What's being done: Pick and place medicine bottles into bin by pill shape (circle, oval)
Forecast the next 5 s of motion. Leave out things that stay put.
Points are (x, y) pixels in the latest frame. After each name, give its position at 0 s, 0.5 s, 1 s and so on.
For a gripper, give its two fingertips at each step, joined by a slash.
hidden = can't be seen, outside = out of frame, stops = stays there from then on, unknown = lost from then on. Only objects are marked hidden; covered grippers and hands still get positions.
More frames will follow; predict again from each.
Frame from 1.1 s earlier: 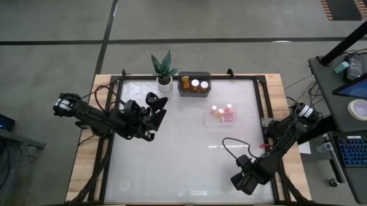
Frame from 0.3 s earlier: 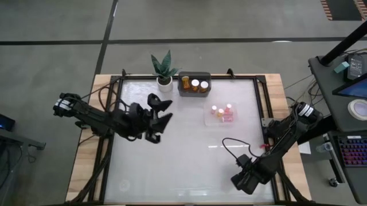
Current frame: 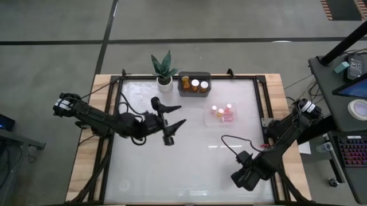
robot's left gripper: (181, 107)/(185, 119) (170, 94)/(177, 102) (180, 116)/(181, 127) (171, 108)/(173, 119) (168, 106)/(171, 117) (168, 106)/(170, 116) (168, 106)/(170, 116) (167, 105)/(170, 116) (159, 108)/(161, 118) (147, 108)/(148, 115) (143, 111)/(144, 114)
robot's right gripper: (244, 176)/(248, 174) (231, 154)/(234, 151) (217, 122)/(220, 120) (214, 111)/(217, 108) (212, 112)/(215, 108) (209, 116)/(211, 112) (206, 116)/(208, 112) (205, 116)/(208, 111) (198, 113)/(199, 108) (210, 117)/(210, 111) (226, 119)/(226, 113)

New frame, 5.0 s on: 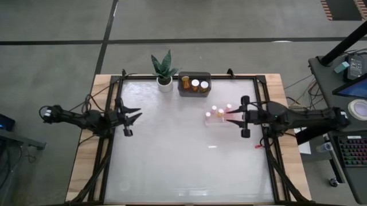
robot's left gripper: (143, 111)/(144, 114) (142, 111)/(142, 113) (144, 113)/(145, 115) (146, 115)/(146, 117) stops
robot's right gripper: (226, 119)/(226, 113) (237, 120)/(237, 114) (236, 122)/(235, 117) stops

